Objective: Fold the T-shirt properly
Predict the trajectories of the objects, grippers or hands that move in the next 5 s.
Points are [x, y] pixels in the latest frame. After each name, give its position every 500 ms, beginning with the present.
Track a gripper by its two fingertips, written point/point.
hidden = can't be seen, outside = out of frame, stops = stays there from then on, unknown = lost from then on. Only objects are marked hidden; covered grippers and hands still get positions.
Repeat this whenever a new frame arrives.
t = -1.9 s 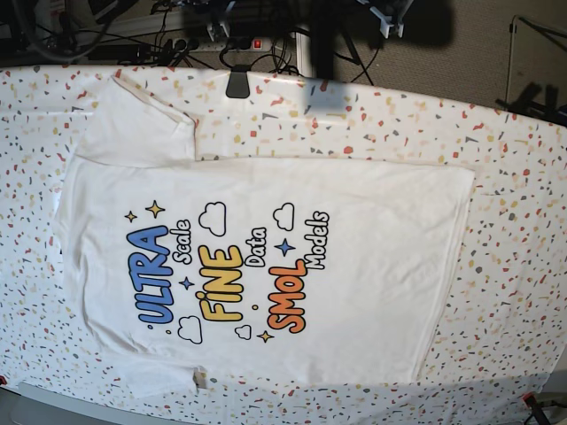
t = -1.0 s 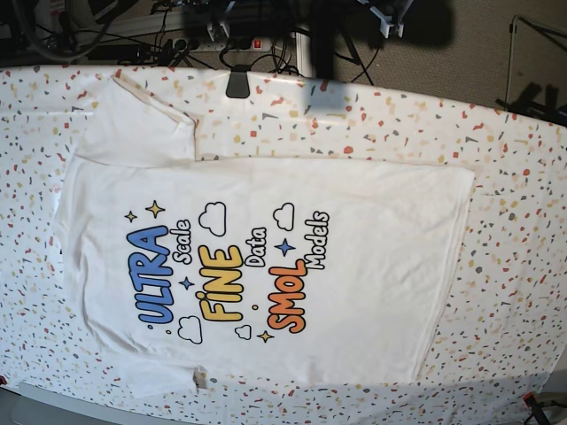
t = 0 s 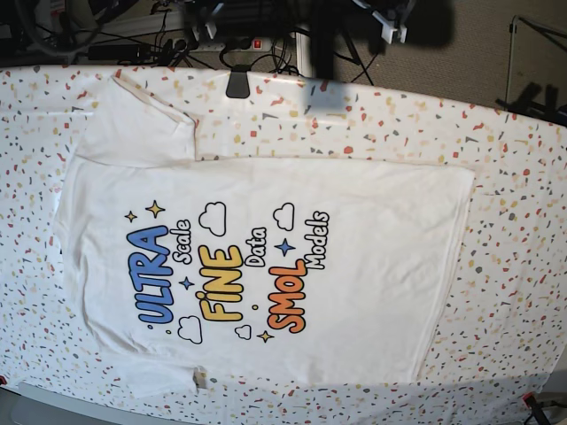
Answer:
robot's left gripper: [369, 20]/[357, 20] [415, 12]/[405, 12] [452, 21]/[441, 17] [492, 91]/[472, 80] [451, 145]/[436, 126] [448, 178]/[440, 159] [455, 184]/[448, 166] [454, 181]/[449, 166] [445, 165]/[445, 164] [438, 165]/[438, 164] [438, 165]/[437, 165]
robot's right gripper: [233, 11]/[225, 12] outside outside [157, 39]/[145, 47] [137, 70]/[125, 80] [129, 82]/[118, 91] [124, 80]/[113, 89] [124, 80]/[112, 90] [123, 76]/[98, 99] [129, 69]/[114, 95] [123, 68]/[112, 95]

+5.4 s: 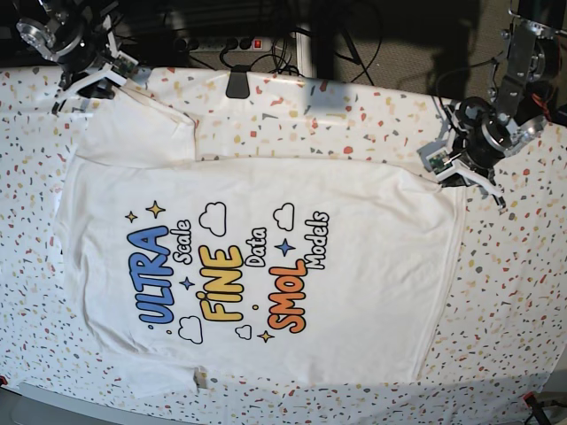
white printed T-shirt: [248, 255] [248, 256] [245, 250] [242, 226] [244, 208] [246, 218] [251, 233] [254, 246] stops
robot's left gripper: [438, 165]/[437, 165] [438, 165]/[437, 165] [430, 165]/[430, 164] [439, 133]/[438, 132] [446, 113]/[446, 112] [471, 159]/[471, 158] [464, 184]/[463, 184] [465, 203]/[464, 202] [456, 213]/[455, 213] [461, 219]/[451, 208] [492, 242]/[481, 230]
robot's right gripper: [129, 71]/[123, 86] [114, 92]/[113, 94] [107, 114]/[106, 116] [113, 57]/[112, 59] [79, 44]/[78, 45] [86, 118]/[84, 119] [88, 195]/[86, 196] [86, 225]/[84, 226] [84, 225]/[82, 226] [99, 228]/[97, 229] [73, 231]/[55, 241]

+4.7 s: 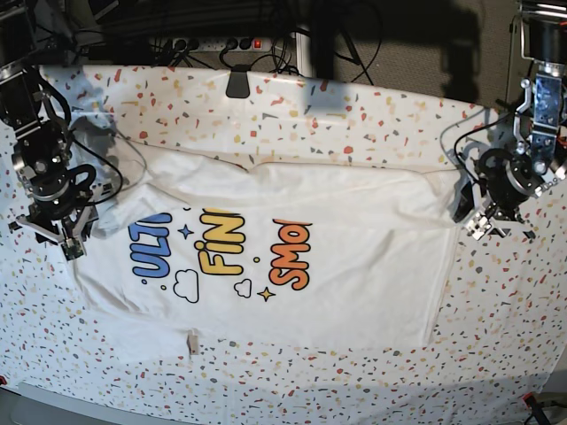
white printed T-shirt: [252, 248] [252, 248] [252, 248] [252, 248] [252, 248] [252, 248] [252, 248] [249, 238] [253, 193] stops
robot's left gripper: [470, 233]/[459, 221] [479, 216]/[468, 202] [458, 181]/[448, 167] [460, 175]/[450, 162] [455, 168]/[454, 167] [453, 167]/[452, 166] [453, 167]/[452, 166] [450, 150]/[449, 150] [483, 122]/[482, 121] [499, 118]/[481, 100] [517, 158]/[499, 140]
robot's right gripper: [96, 240]/[77, 249] [83, 209]/[66, 221] [90, 173]/[73, 185] [93, 174]/[76, 187] [97, 165]/[80, 178] [94, 136]/[78, 149] [98, 139]/[84, 154] [73, 139]/[72, 140] [58, 98]/[57, 99] [45, 101]/[36, 110] [40, 131]/[23, 142]

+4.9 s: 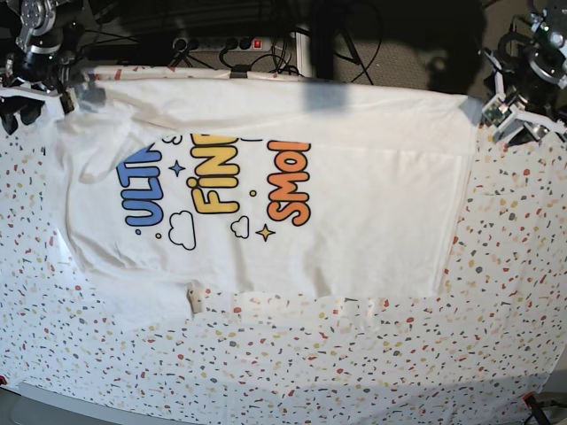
robot's left gripper: [509, 145]/[492, 126] [506, 223]/[485, 211] [497, 273]/[481, 273] [458, 281]/[442, 284] [432, 280]/[415, 281] [419, 273]/[418, 273] stops
robot's right gripper: [36, 125]/[19, 136] [83, 175]/[61, 184] [101, 256]/[82, 260] [89, 237]/[74, 239] [89, 256]/[73, 258] [87, 281]/[71, 283] [121, 312]/[104, 316] [80, 282]/[64, 283] [101, 257]/[85, 259] [90, 254]/[73, 256] [97, 247]/[96, 247]

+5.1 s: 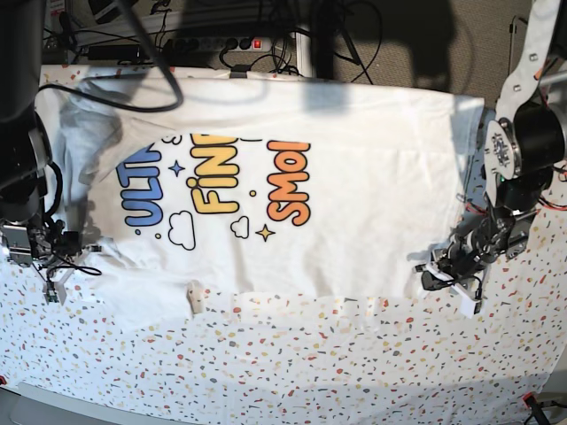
white printed T-shirt: [252, 189] [251, 191] [248, 195] [241, 204] [240, 203] [241, 200] [250, 189] [255, 173] [254, 160] [254, 152] [253, 146]
robot's left gripper: [419, 274]/[418, 274] [408, 288]/[407, 288] [406, 291]/[405, 291] [389, 289]/[389, 289] [379, 277]/[378, 277] [393, 279]/[392, 279] [413, 268]/[412, 267] [430, 247]/[429, 247] [442, 230]/[441, 230] [451, 197]/[450, 196] [470, 188]/[449, 184]
robot's right gripper: [97, 254]/[96, 254] [101, 273]/[99, 273] [81, 276]/[79, 276] [89, 302]/[87, 302] [101, 278]/[100, 278] [78, 280]/[77, 280] [54, 238]/[52, 239] [26, 206]/[24, 206] [28, 185]/[26, 185] [38, 172]/[37, 172] [51, 156]/[42, 157]

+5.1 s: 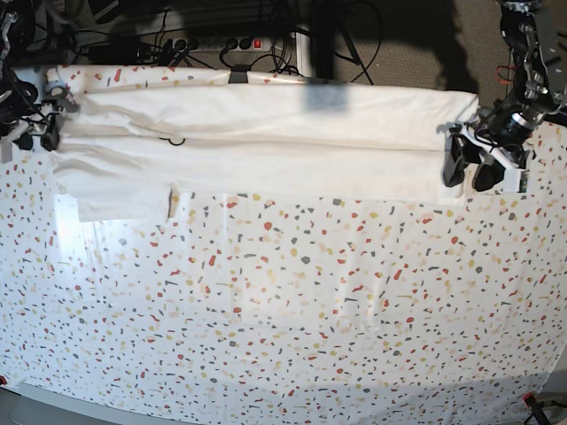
robot's left gripper: [473, 189]/[446, 183] [478, 190]/[451, 185] [478, 190]/[451, 186] [478, 190]/[452, 186] [480, 193]/[453, 190] [479, 193]/[453, 189] [478, 189]/[452, 185] [478, 189]/[452, 185] [477, 186]/[451, 182] [492, 178]/[468, 174] [474, 161]/[453, 157]
robot's right gripper: [57, 157]/[36, 159] [59, 214]/[36, 214] [95, 260]/[71, 265] [112, 236]/[91, 240] [108, 228]/[99, 229] [102, 248]/[101, 248] [162, 186]/[161, 188] [188, 113]/[187, 115] [206, 123]/[184, 147] [190, 156]/[165, 176] [186, 151]/[162, 171]

